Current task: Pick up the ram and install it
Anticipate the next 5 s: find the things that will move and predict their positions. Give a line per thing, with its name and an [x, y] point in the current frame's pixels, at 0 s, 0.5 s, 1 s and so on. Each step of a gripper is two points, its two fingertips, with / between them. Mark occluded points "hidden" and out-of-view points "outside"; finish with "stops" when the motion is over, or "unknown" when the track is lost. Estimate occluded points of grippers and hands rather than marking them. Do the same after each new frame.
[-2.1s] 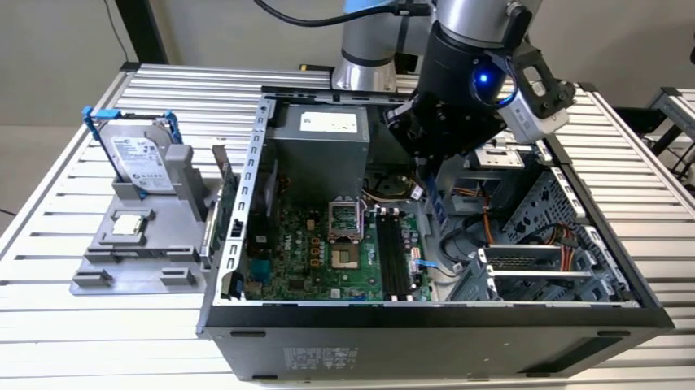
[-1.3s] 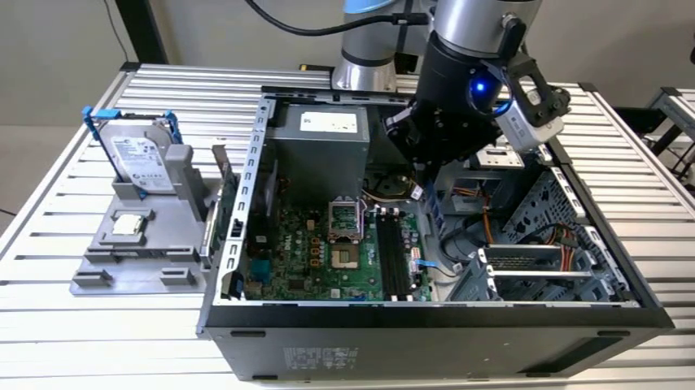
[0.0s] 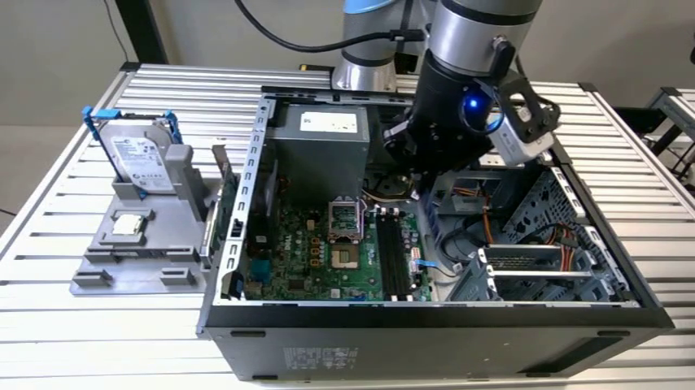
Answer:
RAM stick: [429, 217] [428, 219] [426, 221] [423, 224] [421, 226] [418, 229] [416, 232] [414, 234] [411, 236] [409, 239] [408, 242]
gripper: [421, 190]/[421, 190] [420, 193]/[420, 193] [419, 195]/[419, 195] [419, 198]/[419, 198] [417, 203]/[417, 203] [415, 207]/[415, 207] [411, 212]/[411, 212] [409, 216]/[409, 216] [408, 220]/[408, 220] [407, 224]/[407, 224] [406, 229]/[406, 229]

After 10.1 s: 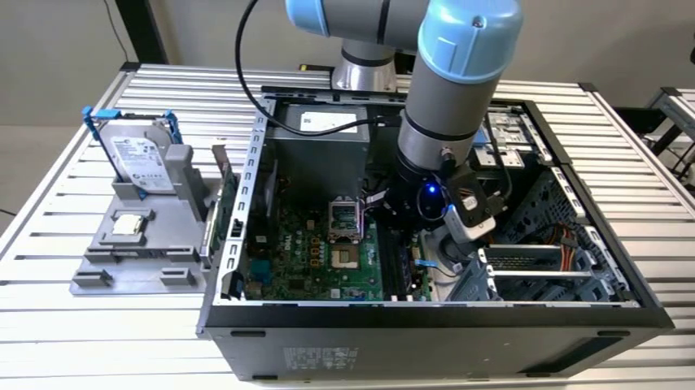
gripper: [402, 242]/[402, 242] [432, 237]/[374, 236] [432, 237]/[374, 236] [432, 237]/[374, 236] [432, 237]/[374, 236] [435, 230]/[376, 229] [439, 222]/[378, 221] [407, 227]/[407, 227] stops

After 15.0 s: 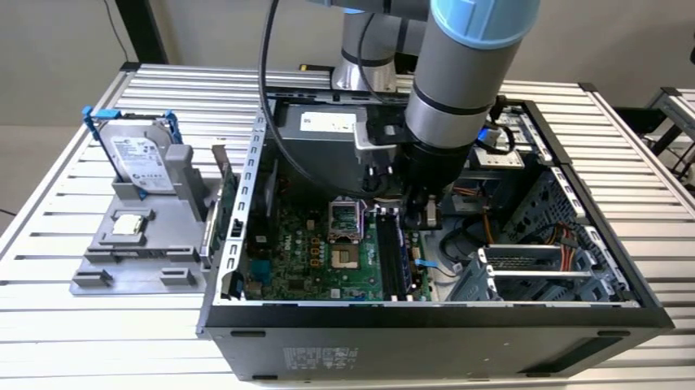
gripper: [406, 226]/[406, 226] [407, 230]/[407, 230] [407, 231]/[407, 231] [408, 238]/[408, 238] [407, 241]/[407, 241] stops

